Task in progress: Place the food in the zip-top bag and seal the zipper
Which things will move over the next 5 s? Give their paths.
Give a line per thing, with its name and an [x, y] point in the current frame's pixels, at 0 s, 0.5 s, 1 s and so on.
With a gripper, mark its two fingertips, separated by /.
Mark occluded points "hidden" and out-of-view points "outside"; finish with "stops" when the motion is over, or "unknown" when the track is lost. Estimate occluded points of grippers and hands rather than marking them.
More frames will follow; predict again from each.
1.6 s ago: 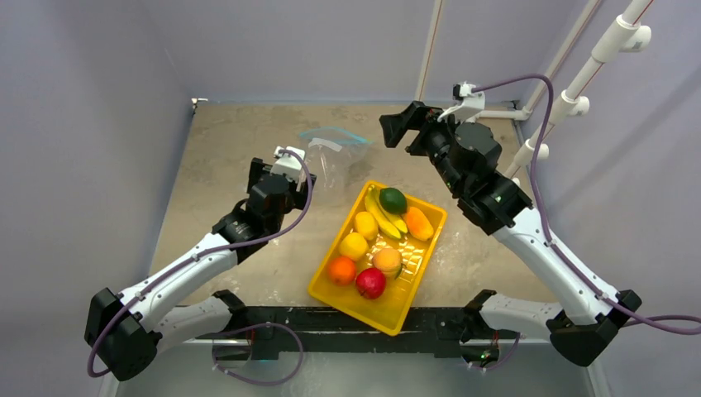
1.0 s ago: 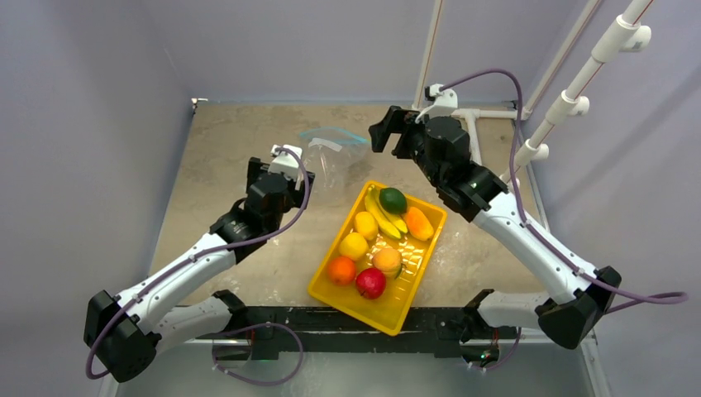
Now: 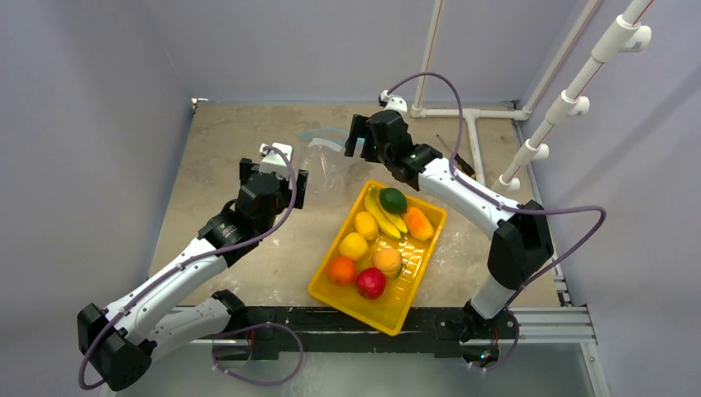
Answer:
clear zip-top bag with blue zipper: [333, 160] [333, 160] [333, 160] [333, 160] [333, 161] [326, 162] [311, 178] [301, 195] [301, 202] stops
robot's right gripper: [348, 142]/[378, 147] [365, 125]/[391, 133] [365, 130]/[386, 136] [364, 136]/[379, 140] [368, 139]/[368, 139] [370, 148]/[370, 148] [338, 172]/[338, 172] [332, 177]/[336, 179] [339, 175]/[348, 180] [340, 202]/[353, 206] [337, 220]/[351, 224]

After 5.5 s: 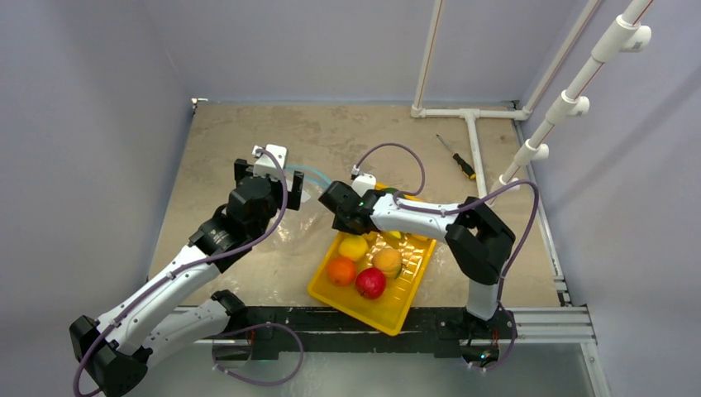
yellow plastic tray: [378, 256] [389, 242] [403, 217] [410, 196] stops
round orange: [341, 270] [357, 272] [387, 254] [416, 233] stops
red apple: [370, 283] [387, 270] [413, 245] [438, 222] [442, 217] stops
yellow apple: [353, 247] [362, 243] [386, 225] [412, 206] [418, 202] stops
yellow lemon: [366, 225] hidden hidden hidden hidden hidden [395, 189] stops
peach: [387, 261] [397, 246] [416, 218] [431, 190] [434, 182] stops
yellow banana bunch: [382, 215] hidden hidden [390, 169] stops
green avocado: [392, 201] [394, 187] [397, 165] [401, 149] stops
orange-yellow mango: [417, 223] [419, 208] [420, 182] [420, 162] [426, 156] stops
robot's right gripper: [340, 224]/[349, 226] [347, 223]/[352, 224] [359, 189]/[362, 189] [366, 181]/[369, 181] [366, 181]/[374, 179] [353, 165]/[368, 162] [327, 163]/[346, 159] [319, 177]/[337, 172] [318, 179]/[334, 175] stops

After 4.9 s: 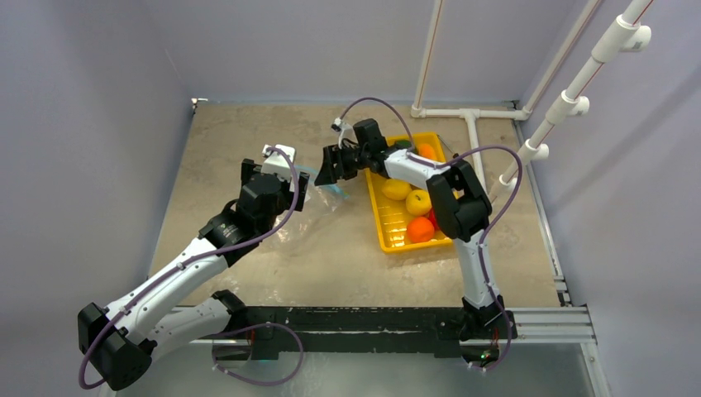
clear zip-top bag with blue zipper: [303, 205] [303, 205] [301, 209] [299, 211] [294, 206] [294, 180] [296, 162] [302, 160] stops
robot's left gripper: [263, 175]/[297, 183] [263, 175]/[297, 183] [263, 175]/[298, 183] [264, 175]/[298, 184] [264, 175]/[299, 184] [261, 164]/[298, 170] [265, 151]/[303, 153] [266, 149]/[300, 146] [287, 141]/[319, 140] [292, 140]/[323, 139] [293, 141]/[322, 140]
robot's right gripper: [316, 183]/[328, 179] [321, 187]/[332, 184] [323, 198]/[332, 195] [325, 205]/[328, 203] [325, 198]/[325, 198] [321, 172]/[321, 172] [317, 174]/[317, 174] [321, 177]/[321, 177] stops

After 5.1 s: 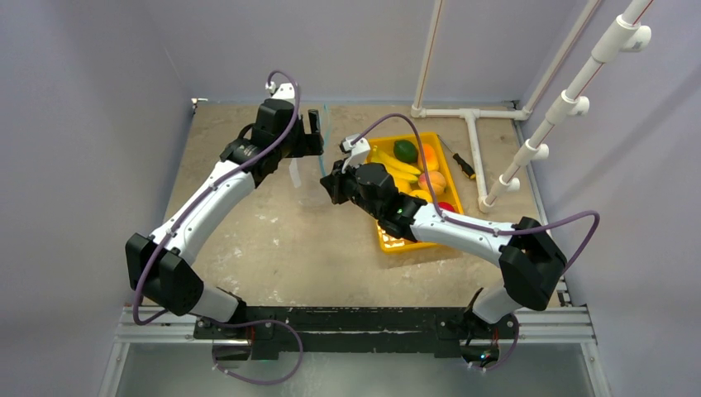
clear zip-top bag with blue zipper: [303, 162] [303, 163] [302, 167] [301, 174] [298, 176] [296, 178] [296, 179] [304, 181] stops
robot's left gripper: [293, 141]/[321, 140] [292, 140]/[316, 139] [295, 141]/[309, 141] [299, 150]/[299, 150] [298, 152]/[298, 152] [300, 157]/[300, 157] [301, 158]/[301, 158] [299, 165]/[299, 165] [292, 173]/[303, 175] [298, 176]/[304, 177] [298, 180]/[298, 180]
robot's right gripper: [321, 180]/[321, 180] [321, 181]/[321, 181] [324, 182]/[324, 182] [321, 184]/[324, 183] [317, 169]/[330, 166] [306, 157]/[322, 154] [303, 164]/[319, 161] [319, 167]/[319, 167] [317, 163]/[317, 163] [314, 165]/[314, 165] [318, 170]/[318, 170]

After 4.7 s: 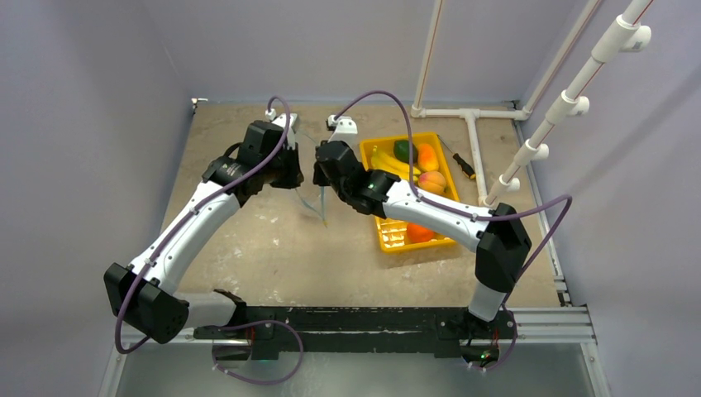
clear zip-top bag with blue zipper: [308, 183] [302, 184] [287, 191] [275, 194] [273, 199] [272, 202] [270, 206] stops
yellow plastic tray: [412, 192] [412, 192] [412, 192] [412, 192] [412, 192] [412, 192] [412, 192] [412, 192] [412, 192] [411, 190] [396, 178]
round orange: [419, 230] [419, 230] [419, 230] [419, 230] [419, 230] [419, 230] [419, 230] [419, 230] [419, 230] [411, 229] [394, 214]
red apple: [441, 216] [441, 216] [441, 216] [441, 216] [441, 216] [441, 216] [441, 216] [441, 216] [441, 216] [437, 221] [420, 207]
peach: [432, 182] [432, 182] [432, 182] [432, 182] [432, 182] [432, 182] [432, 182] [432, 182] [432, 182] [432, 185] [417, 174]
yellow banana bunch: [392, 167] [392, 167] [392, 167] [392, 167] [392, 167] [392, 167] hidden [392, 167] [392, 167] [396, 165] [382, 152]
robot's left gripper: [302, 177]/[302, 177] [291, 180]/[291, 180] [266, 172]/[266, 172] [261, 172]/[261, 172] [266, 177]/[266, 177] [270, 180]/[270, 180] [274, 186]/[274, 186] stops
robot's right gripper: [315, 164]/[315, 164] [318, 171]/[318, 171] [319, 179]/[319, 179] [302, 191]/[302, 191] [300, 181]/[308, 181] [313, 171]/[329, 170] [356, 173]/[378, 178] [370, 202]/[390, 207] [368, 210]/[382, 213] [369, 207]/[373, 208] [354, 191]/[357, 192]

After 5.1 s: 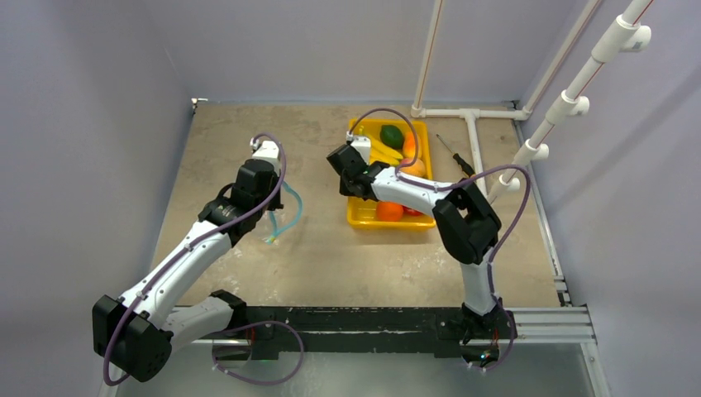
round orange: [389, 209] [379, 206] [380, 206] [380, 206] [380, 206] [380, 206] [378, 203] [368, 191] [334, 189] [310, 202] [295, 203]
robot's right gripper: [347, 187]/[350, 187] [331, 180]/[342, 181] [329, 168]/[350, 170] [350, 184]/[375, 188] [365, 197]/[395, 202] [365, 198]/[395, 203] [369, 204]/[392, 208] [360, 182]/[384, 187] [322, 185]/[345, 185] [297, 203]/[319, 200] [284, 205]/[304, 201]

